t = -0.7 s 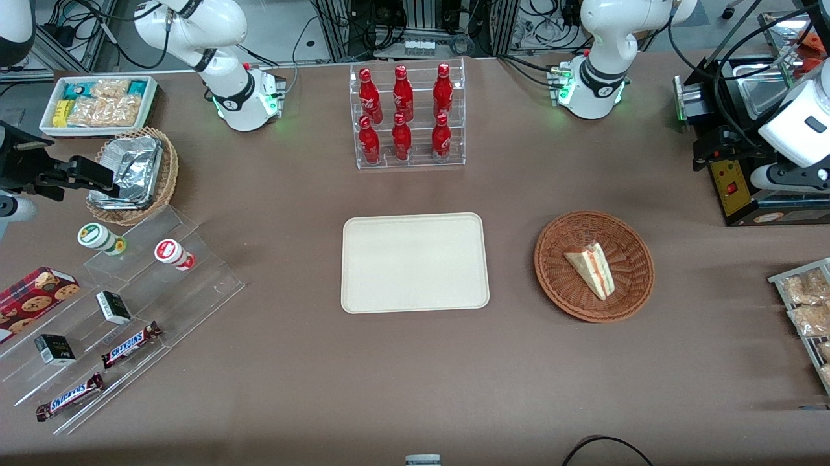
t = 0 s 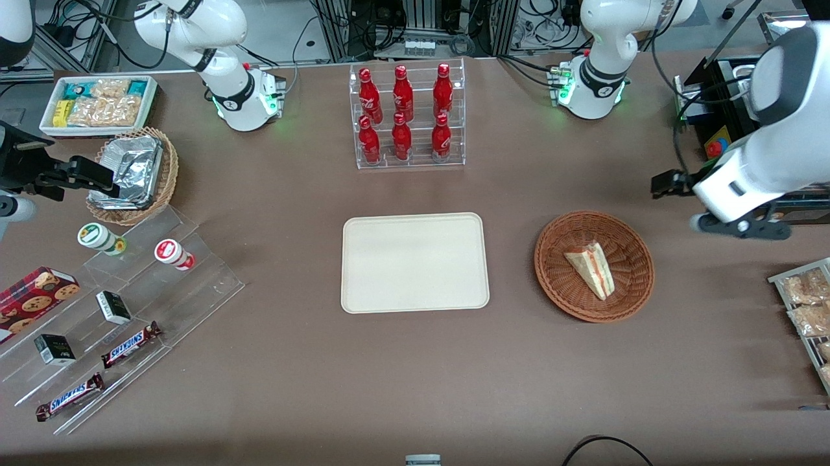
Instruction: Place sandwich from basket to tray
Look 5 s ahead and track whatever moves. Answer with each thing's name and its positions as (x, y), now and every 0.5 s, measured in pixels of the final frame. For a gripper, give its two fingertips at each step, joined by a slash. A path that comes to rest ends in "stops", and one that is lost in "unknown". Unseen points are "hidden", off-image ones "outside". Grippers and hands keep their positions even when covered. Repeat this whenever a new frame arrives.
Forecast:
triangular sandwich: (591, 269) (591, 269) (591, 269) (591, 269) (591, 269) (586, 268) (558, 269) (492, 269) (441, 264) (421, 262) (414, 264)
gripper: (655, 195)/(703, 200) (604, 219)/(646, 219) (589, 244)/(622, 227) (577, 258)/(605, 239) (583, 259)/(598, 248) (593, 257)/(598, 254) (560, 247)/(566, 245) (488, 246)/(494, 246) (436, 244)/(442, 243) (410, 244)/(415, 243) (410, 247)/(415, 246)

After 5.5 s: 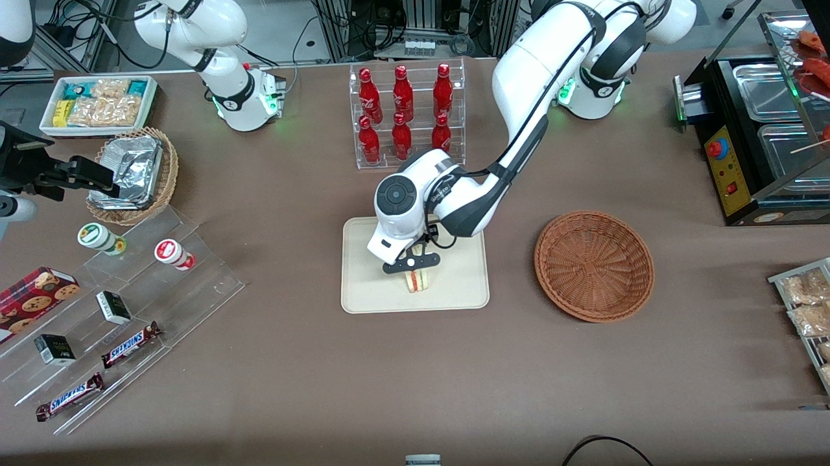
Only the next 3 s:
gripper: (396, 249)/(424, 244) (390, 243)/(427, 236) (410, 261)/(451, 249) (460, 283)/(501, 267) (560, 252)/(606, 248) (640, 225)/(692, 230) (672, 201)/(726, 204)

